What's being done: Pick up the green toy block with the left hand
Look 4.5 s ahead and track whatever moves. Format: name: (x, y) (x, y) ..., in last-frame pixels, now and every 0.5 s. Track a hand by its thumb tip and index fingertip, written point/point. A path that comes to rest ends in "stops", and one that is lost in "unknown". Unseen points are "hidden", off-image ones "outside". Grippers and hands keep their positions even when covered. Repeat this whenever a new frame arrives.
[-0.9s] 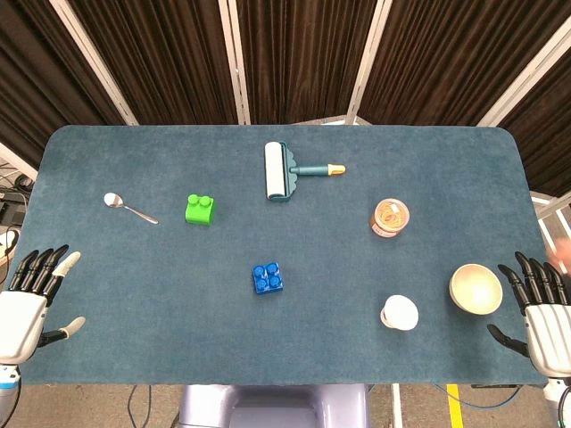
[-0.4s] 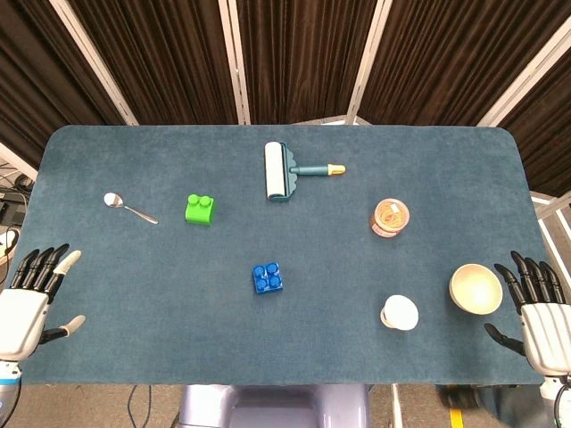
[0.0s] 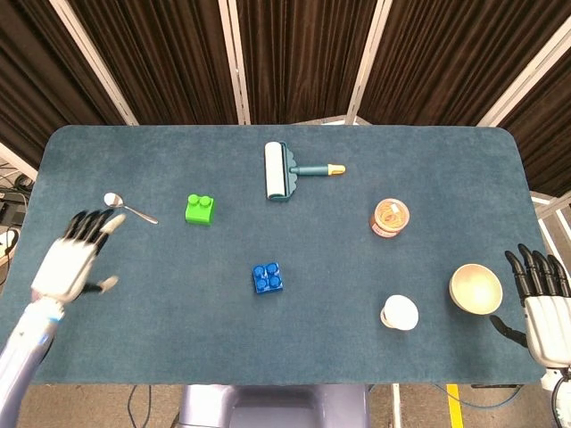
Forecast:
green toy block: (200, 210) (200, 210) (200, 210) (201, 211) (212, 216) (244, 252) (239, 284) (258, 281) (264, 280) (268, 279)
left robot hand: (116, 279)/(123, 217) (183, 231)/(205, 177) (194, 226)/(214, 177) (200, 230)/(211, 193) (214, 231)/(223, 195) (236, 268)/(260, 237) (231, 292)/(262, 284) (252, 289)/(283, 282) (258, 287)/(289, 280) (262, 286)/(292, 279)
right robot hand: (492, 317)/(507, 252) (505, 309)/(524, 244) (509, 308)/(528, 244) (512, 308)/(532, 243) (513, 309)/(534, 244) (512, 309)/(533, 244) (512, 309)/(534, 244) (519, 308)/(545, 243) (524, 306)/(552, 242) (525, 306)/(554, 242)

